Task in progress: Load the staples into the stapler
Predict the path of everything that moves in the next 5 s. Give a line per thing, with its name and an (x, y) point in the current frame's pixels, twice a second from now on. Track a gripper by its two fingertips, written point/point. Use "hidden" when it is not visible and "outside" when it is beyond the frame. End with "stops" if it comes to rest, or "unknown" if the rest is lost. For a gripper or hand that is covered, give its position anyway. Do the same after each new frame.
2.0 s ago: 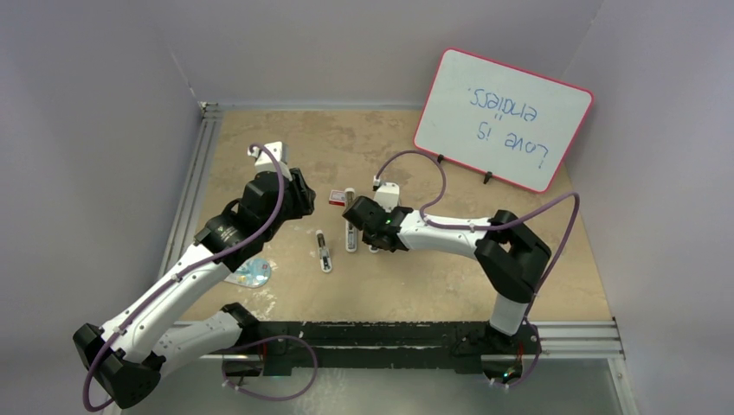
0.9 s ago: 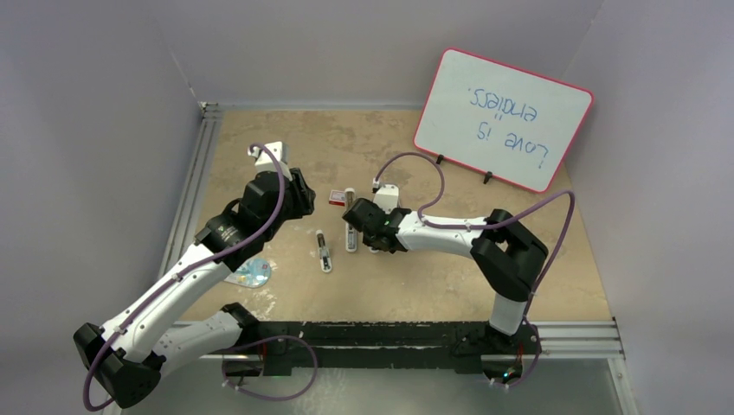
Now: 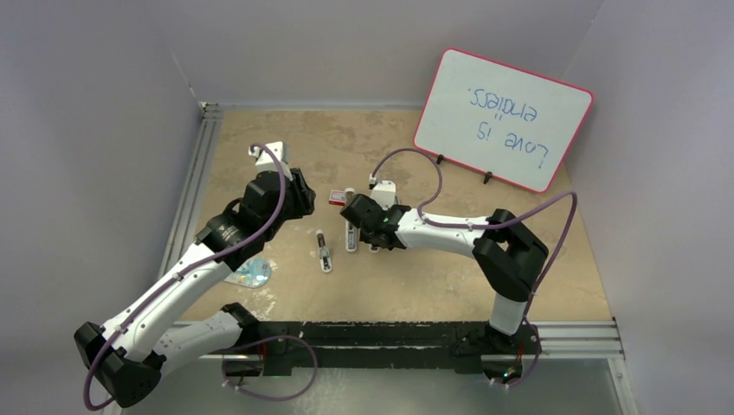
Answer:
robot's right gripper: (368, 232)/(376, 232) (367, 232)/(375, 233) (367, 233)/(374, 233) (369, 235)/(375, 235) (368, 234)/(375, 234) (368, 235)/(375, 235) (367, 238)/(375, 238) (367, 238)/(375, 238) (371, 224)/(377, 225) (395, 202)/(400, 203) (387, 199)/(392, 199)

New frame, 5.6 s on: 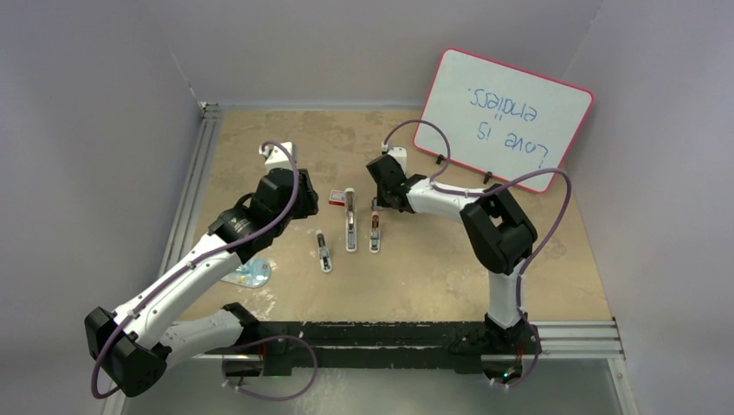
robot's right gripper: (384, 197)/(391, 197) (384, 186)/(387, 186) (387, 187)/(390, 187) (397, 201)/(401, 201) (395, 203)/(402, 203) (382, 197)/(386, 196) (380, 202)/(385, 201) (384, 200)/(386, 200) (387, 201)/(389, 200) (391, 203)/(391, 203) (400, 205)/(403, 204)

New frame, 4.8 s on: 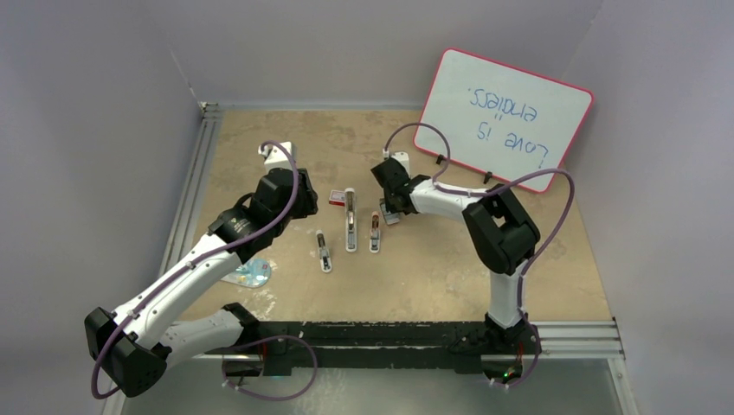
robot's right gripper: (398, 205)/(398, 205) (393, 198)/(397, 198) (388, 206)/(394, 205) (388, 205)/(395, 204) (389, 206)/(395, 205) (390, 205)/(394, 205) (393, 191)/(396, 191) (395, 244)/(398, 245) (394, 262)/(401, 265) (396, 253)/(402, 255) (397, 257)/(402, 258)

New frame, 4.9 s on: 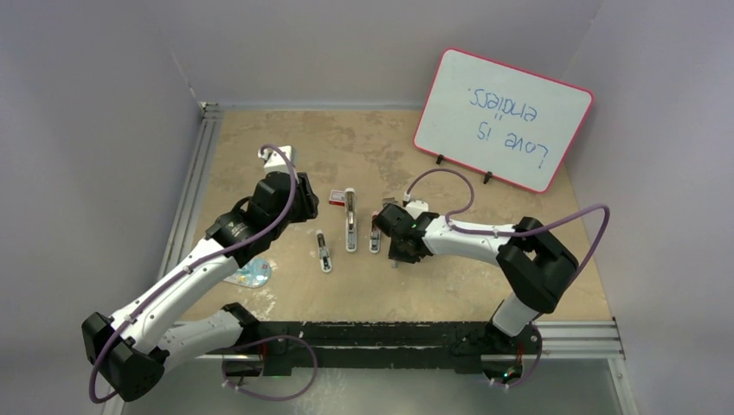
robot's left gripper: (303, 200)/(316, 198) (303, 200)/(316, 199) (303, 200)/(316, 198) (303, 200)/(316, 198) (303, 200)/(316, 198) (303, 200)/(316, 198) (295, 197)/(308, 194) (272, 197)/(285, 192) stops
robot's right gripper: (397, 256)/(402, 257) (395, 264)/(399, 264) (393, 274)/(395, 274) (387, 270)/(398, 271) (385, 274)/(392, 274) (387, 273)/(390, 273) (353, 230)/(356, 230) stops

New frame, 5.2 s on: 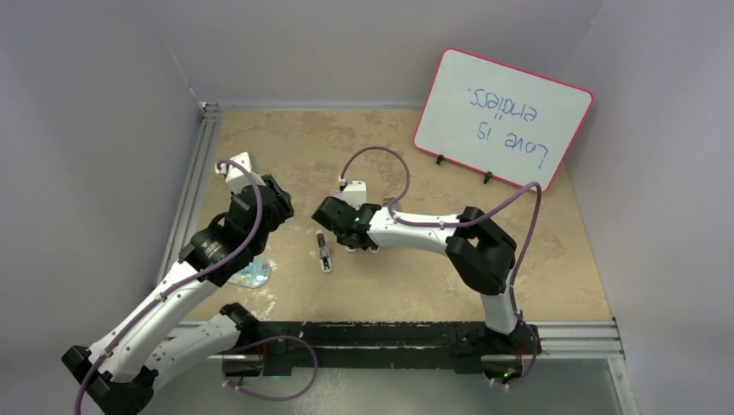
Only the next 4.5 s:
robot's right gripper: (350, 233)/(353, 233) (352, 232)/(355, 232) (351, 233)/(355, 232) (350, 232)/(354, 232) (349, 232)/(356, 231) (352, 227)/(358, 226) (389, 194)/(401, 196) (389, 208)/(400, 208) stops

